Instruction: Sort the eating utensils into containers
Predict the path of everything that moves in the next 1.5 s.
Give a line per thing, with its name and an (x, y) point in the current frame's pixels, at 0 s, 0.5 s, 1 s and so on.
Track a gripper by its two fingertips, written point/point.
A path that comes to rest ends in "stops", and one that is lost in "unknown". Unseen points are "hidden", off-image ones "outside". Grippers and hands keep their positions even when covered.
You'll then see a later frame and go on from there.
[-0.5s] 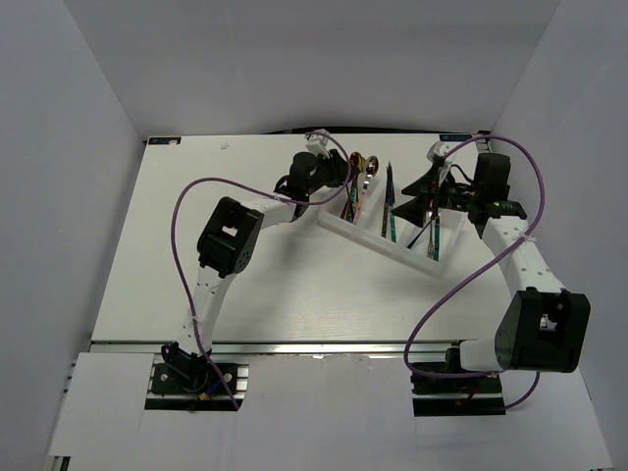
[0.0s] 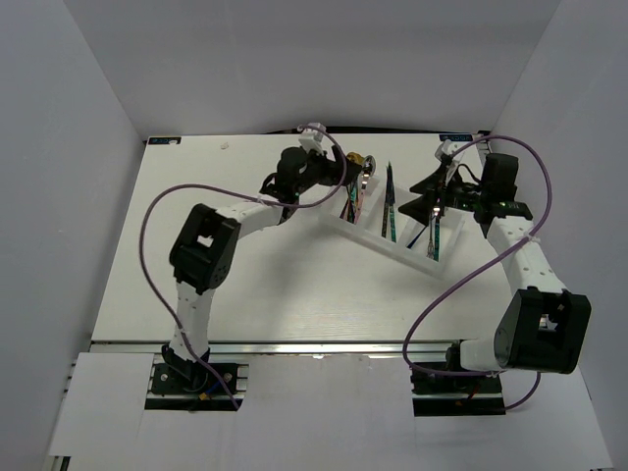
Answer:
robot's left gripper: (339, 164)/(361, 167) (303, 182)/(328, 197) (271, 211)/(296, 231) (263, 210)/(291, 230)
robot's right gripper: (398, 207)/(410, 189) (408, 211)/(426, 190) (414, 223)/(437, 198) (418, 230)/(445, 211)

